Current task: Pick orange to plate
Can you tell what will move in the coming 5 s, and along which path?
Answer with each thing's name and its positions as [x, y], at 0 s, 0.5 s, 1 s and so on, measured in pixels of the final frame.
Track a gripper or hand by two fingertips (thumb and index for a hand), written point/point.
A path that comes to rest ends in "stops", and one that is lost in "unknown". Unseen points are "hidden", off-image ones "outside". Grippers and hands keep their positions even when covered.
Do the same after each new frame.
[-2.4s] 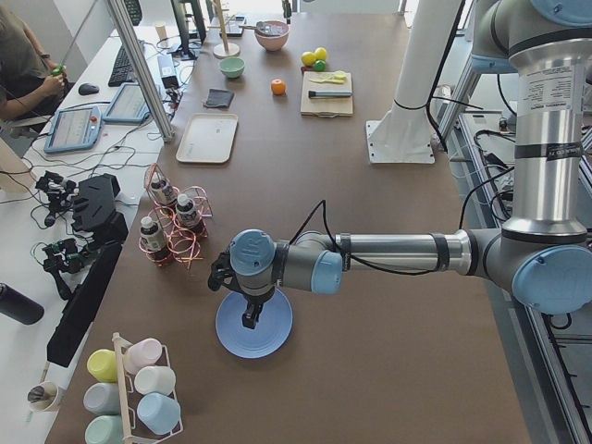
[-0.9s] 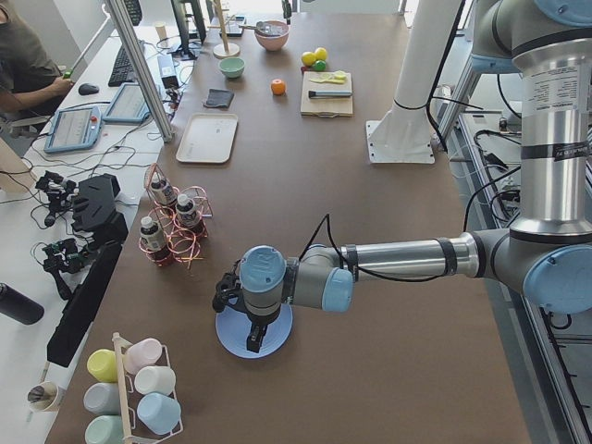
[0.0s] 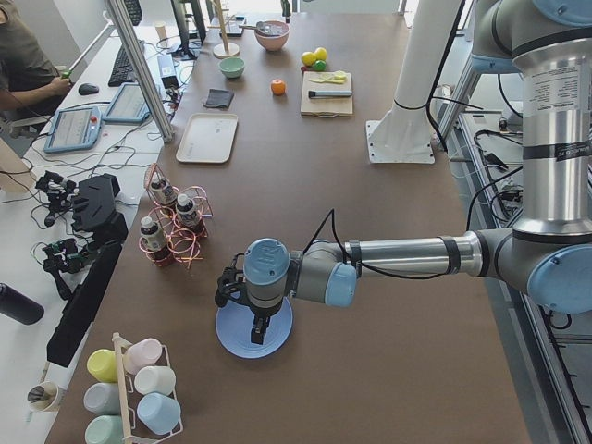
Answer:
blue plate: [253, 321] [253, 321] [253, 321] [253, 321] [253, 321] [253, 321] [253, 321] [255, 293] [258, 239] [262, 187] [279, 167]
left gripper (foreground arm): [256, 343]/[258, 339] [247, 360]/[249, 354] [237, 376]/[240, 369] [234, 381]/[237, 374] [236, 378]/[239, 370] [238, 374]/[241, 367] [239, 372]/[241, 367] [244, 340]/[245, 336] [254, 277]/[255, 274] [264, 217]/[265, 214] [276, 188]/[277, 185]
right gripper (background arm): [288, 23]/[288, 21] [288, 24]/[288, 22] [288, 25]/[288, 24] [288, 27]/[288, 25] [288, 28]/[288, 26] [288, 29]/[288, 27] [287, 30]/[287, 28] [284, 37]/[284, 34] [280, 50]/[280, 47] [276, 64]/[276, 60] [277, 76]/[277, 72]
person's right hand: [67, 79]/[71, 82] [66, 79]/[71, 83] [66, 80]/[70, 84] [65, 83]/[70, 87] [65, 88]/[69, 91] [65, 92]/[69, 95] stops

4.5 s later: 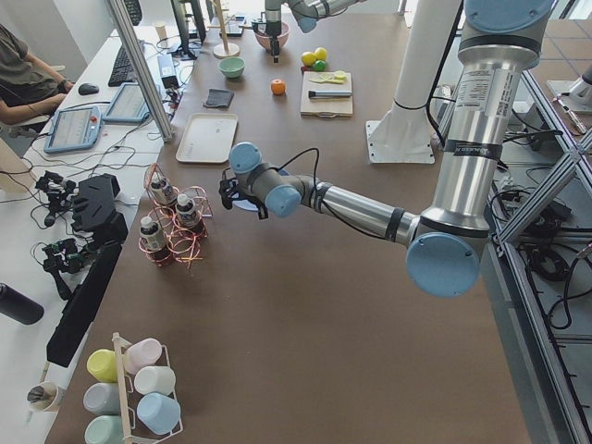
blue plate: [261, 189] [278, 169] [295, 149] [302, 140] stops
orange: [278, 87] [278, 87] [278, 87] [278, 87] [278, 88] [275, 93] [283, 107] [300, 126] [305, 134] stops
left gripper (foreground arm): [263, 219]/[264, 216] [275, 191]/[276, 188] [287, 162]/[288, 159] [295, 152]/[296, 149] [297, 149]/[298, 147] [289, 149]/[290, 146] [281, 170]/[282, 167] [277, 204]/[278, 201] [275, 217]/[276, 214] [273, 220]/[274, 218] [270, 225]/[271, 222]
right gripper (background arm): [276, 63]/[276, 59] [277, 75]/[277, 71] [278, 88]/[278, 82] [279, 90]/[279, 85] [279, 91]/[279, 86] [276, 96]/[276, 91] [284, 111]/[284, 105] [300, 130]/[300, 125] [306, 138]/[306, 133] [309, 142]/[309, 135] [299, 131]/[300, 126]

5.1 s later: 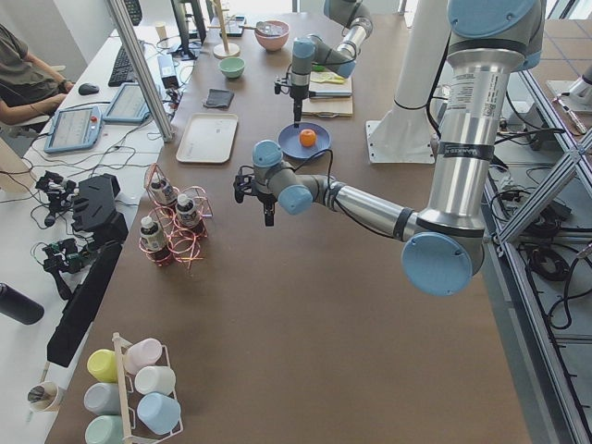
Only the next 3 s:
left gripper (foreground arm): [269, 226]/[270, 223] [265, 272]/[266, 269] [262, 318]/[263, 315] [259, 352]/[260, 348] [259, 358]/[260, 355] stops
right gripper (background arm): [296, 128]/[297, 122] [296, 88]/[297, 84] [296, 48]/[296, 45] [296, 19]/[296, 17] stops

